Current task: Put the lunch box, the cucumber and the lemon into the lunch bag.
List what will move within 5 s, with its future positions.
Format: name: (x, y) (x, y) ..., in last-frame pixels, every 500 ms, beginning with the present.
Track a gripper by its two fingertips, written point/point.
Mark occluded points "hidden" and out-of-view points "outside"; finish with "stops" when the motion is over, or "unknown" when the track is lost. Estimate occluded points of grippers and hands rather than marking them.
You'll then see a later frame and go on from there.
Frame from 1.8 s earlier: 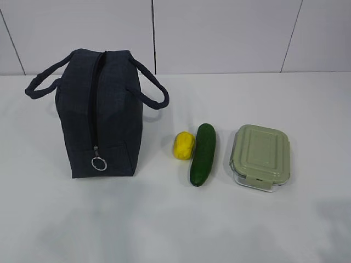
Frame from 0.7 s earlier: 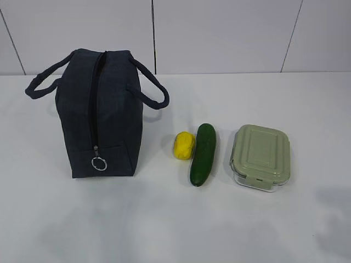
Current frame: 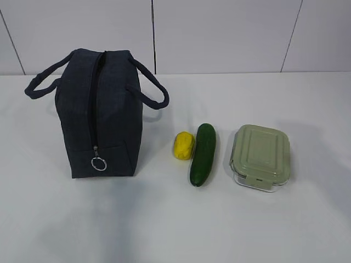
robot's right gripper: outside (319, 141)/(349, 150) (303, 132)/(328, 144) (302, 136)/(319, 151) (319, 150)/(335, 167) (318, 141)/(338, 160) (308, 138)/(326, 158) (296, 147)/(309, 165) (293, 141)/(307, 160) (285, 150)/(296, 170) (282, 149)/(292, 169)

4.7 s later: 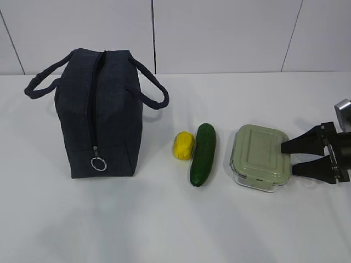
green-lidded lunch box: (261, 158) (258, 157) (256, 157) (255, 157) (255, 157) (255, 157) (255, 157) (253, 156) stops
robot's right gripper: (284, 152)/(294, 171) (282, 148)/(291, 168) (265, 154)/(274, 172) (265, 153)/(274, 169) (265, 153)/(274, 169) (265, 153)/(274, 169) (265, 153)/(274, 169) (267, 155)/(273, 168) stops

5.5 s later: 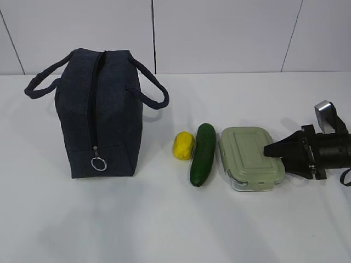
robot's right gripper: (267, 155)/(273, 167) (267, 148)/(275, 160) (260, 155)/(268, 165) (259, 155)/(267, 165) (260, 155)/(266, 164) (260, 155)/(266, 164) (260, 155)/(266, 164) (260, 156)/(266, 164) (260, 156)/(266, 165) stops

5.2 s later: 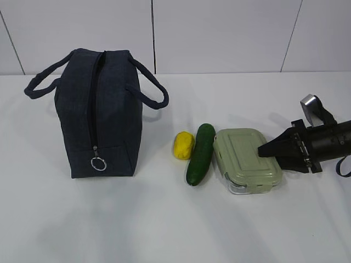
green-lidded lunch box: (247, 161) (250, 162) (252, 161) (252, 161) (252, 161) (252, 161) (252, 161) (253, 156) (254, 152) (257, 132) (262, 104)
robot's right gripper: (261, 157)/(268, 166) (264, 156)/(271, 165) (264, 156)/(271, 165) (265, 155)/(273, 164) (265, 155)/(273, 164) (265, 154)/(273, 164) (265, 155)/(273, 164) (266, 152)/(273, 162) (267, 145)/(274, 155) (271, 126)/(279, 137) (277, 96)/(284, 108)

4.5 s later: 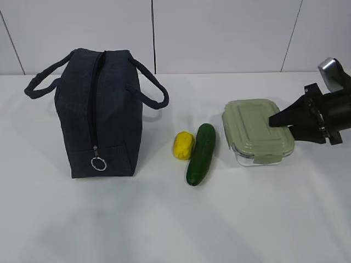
green-lidded lunch box: (257, 131) (260, 103) (230, 90) (207, 68) (201, 50) (200, 37) (176, 36) (169, 48) (169, 61) (159, 72) (144, 83)
navy lunch bag: (99, 113) (99, 113) (99, 113) (99, 113) (99, 113) (99, 114) (108, 119) (107, 109) (102, 96) (106, 91) (116, 92)
robot's left gripper: outside outside outside outside/(13, 77) (48, 59)/(64, 52) (69, 75)/(81, 69) (91, 79)/(91, 79) (100, 66)/(100, 65) (115, 38)/(115, 38) (116, 38)/(116, 37) (131, 38)/(131, 38)
robot's right gripper: (271, 125)/(279, 136) (277, 94)/(284, 107) (243, 81)/(250, 94) (221, 60)/(227, 75) (219, 40)/(224, 58) (220, 29)/(223, 48) (196, 25)/(200, 45) (192, 29)/(197, 48) (188, 45)/(194, 63) (182, 75)/(188, 91) (159, 64)/(166, 80)

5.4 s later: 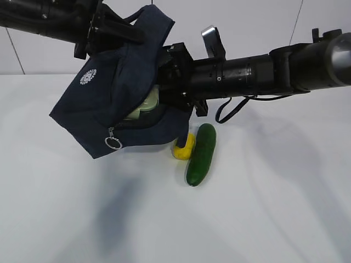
green-lidded lunch box: (132, 91) (127, 93) (126, 101) (126, 102) (125, 104) (125, 105) (132, 115) (132, 117) (125, 118) (116, 122) hidden
navy lunch bag: (123, 93) (121, 95) (122, 104) (122, 104) (121, 106) (121, 107) (129, 110) (128, 111) (120, 111) (108, 111) (102, 116)
robot's left gripper: (145, 41)/(145, 40) (143, 45)/(144, 45) (146, 56)/(146, 56) (146, 56)/(146, 56) (146, 56)/(146, 56) (146, 57)/(146, 57) (144, 60)/(144, 60) (140, 59)/(140, 59) (119, 60)/(119, 60) (98, 72)/(98, 72) (84, 85)/(84, 85)
robot's right gripper: (143, 79)/(151, 94) (140, 84)/(148, 97) (139, 92)/(147, 105) (139, 92)/(147, 105) (137, 95)/(145, 109) (137, 96)/(145, 110) (134, 92)/(143, 108) (134, 87)/(141, 104) (134, 89)/(141, 105) (135, 102)/(143, 115) (152, 100)/(166, 109)

